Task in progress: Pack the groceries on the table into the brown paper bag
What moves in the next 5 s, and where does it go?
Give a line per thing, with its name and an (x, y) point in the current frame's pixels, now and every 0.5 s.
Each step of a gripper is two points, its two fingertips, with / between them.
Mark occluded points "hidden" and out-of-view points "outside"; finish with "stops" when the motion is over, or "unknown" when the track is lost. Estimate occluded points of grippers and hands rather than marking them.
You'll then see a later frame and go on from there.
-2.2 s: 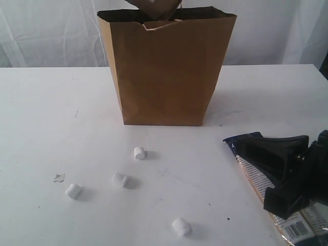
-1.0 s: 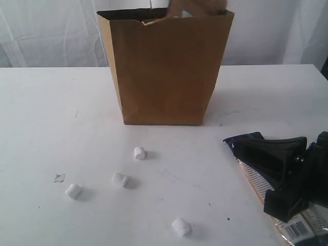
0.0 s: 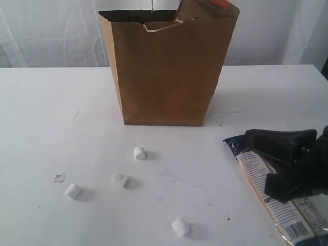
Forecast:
robot's right gripper: (244, 138)/(244, 138) (287, 104)/(287, 104) (288, 104)/(288, 104) (296, 101)/(296, 101) (316, 97)/(316, 97) (315, 97)/(315, 97) (316, 97)/(317, 97) (304, 117)/(304, 117) (271, 81)/(271, 81) outside (317, 138)/(317, 138)

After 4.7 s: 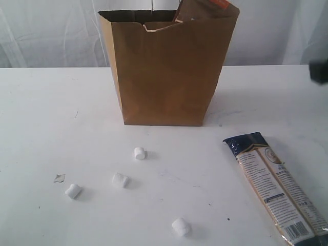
spaghetti packet with dark blue ends: (279, 192) (279, 192) (279, 192) (279, 192) (279, 192) (279, 192) (279, 192) (279, 192) (279, 192) (287, 182) (301, 103)
robot's right gripper: outside (322, 159)/outside (267, 170)/(312, 156) (254, 176)/(294, 161) (250, 187)/(291, 170) (249, 198)/(289, 181) (251, 199)/(293, 185) (257, 203)/(298, 186) (256, 202)/(287, 193) (269, 191)/(287, 187) (292, 90)/(315, 87)

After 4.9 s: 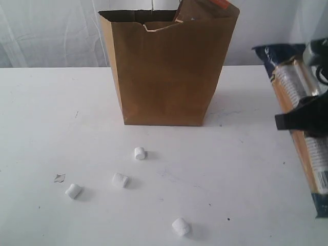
spaghetti packet with dark blue ends: (304, 126) (290, 11) (281, 8) (262, 20) (240, 44) (217, 96) (198, 140) (195, 151) (187, 155) (167, 156) (146, 154)
white marshmallow: (139, 153) (139, 153) (139, 153) (139, 153) (139, 153) (139, 153) (139, 153) (139, 155) (135, 162) (133, 166) (129, 174)
robot's right gripper: (289, 122)/(311, 118) outside outside outside (222, 39)/(238, 36) (206, 122)/(217, 110) (188, 146)/(194, 132) (186, 161)/(191, 148) (179, 159)/(186, 147) (150, 155)/(156, 142) (137, 159)/(142, 146)

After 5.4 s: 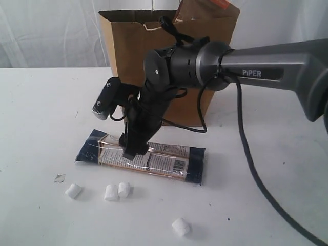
robot's left gripper: outside outside outside outside outside outside (38, 46)/(51, 49) (66, 89)/(83, 98) (70, 97)/(89, 97) (57, 91)/(73, 105) (117, 114)/(129, 140)
robot's right gripper: (128, 153)/(140, 126) (199, 89)/(199, 89) (241, 154)/(241, 154) (247, 154)/(248, 154) (251, 148)/(251, 148) (251, 148)/(251, 148) (270, 165)/(270, 165) (288, 166)/(288, 166) stops

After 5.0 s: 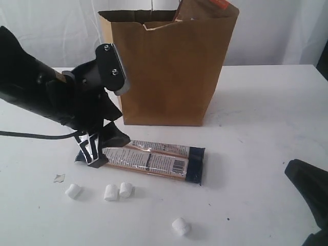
spaghetti packet with dark blue ends: (142, 157) (142, 157) (142, 157) (140, 156) (136, 153) (121, 133) (91, 86) (72, 52) (62, 27) (55, 4) hidden
robot's left gripper: (117, 114)/(129, 140) (120, 114)/(130, 144) (138, 122)/(146, 156) (146, 135)/(150, 168) (147, 148)/(150, 169) (138, 141)/(141, 158) (108, 82)/(116, 100) (46, 6)/(63, 23) outside outside outside

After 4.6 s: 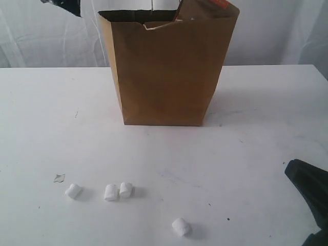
spaghetti packet with dark blue ends: (63, 4) hidden hidden (106, 1) (111, 2) (119, 3) hidden hidden hidden (126, 3) (122, 6)

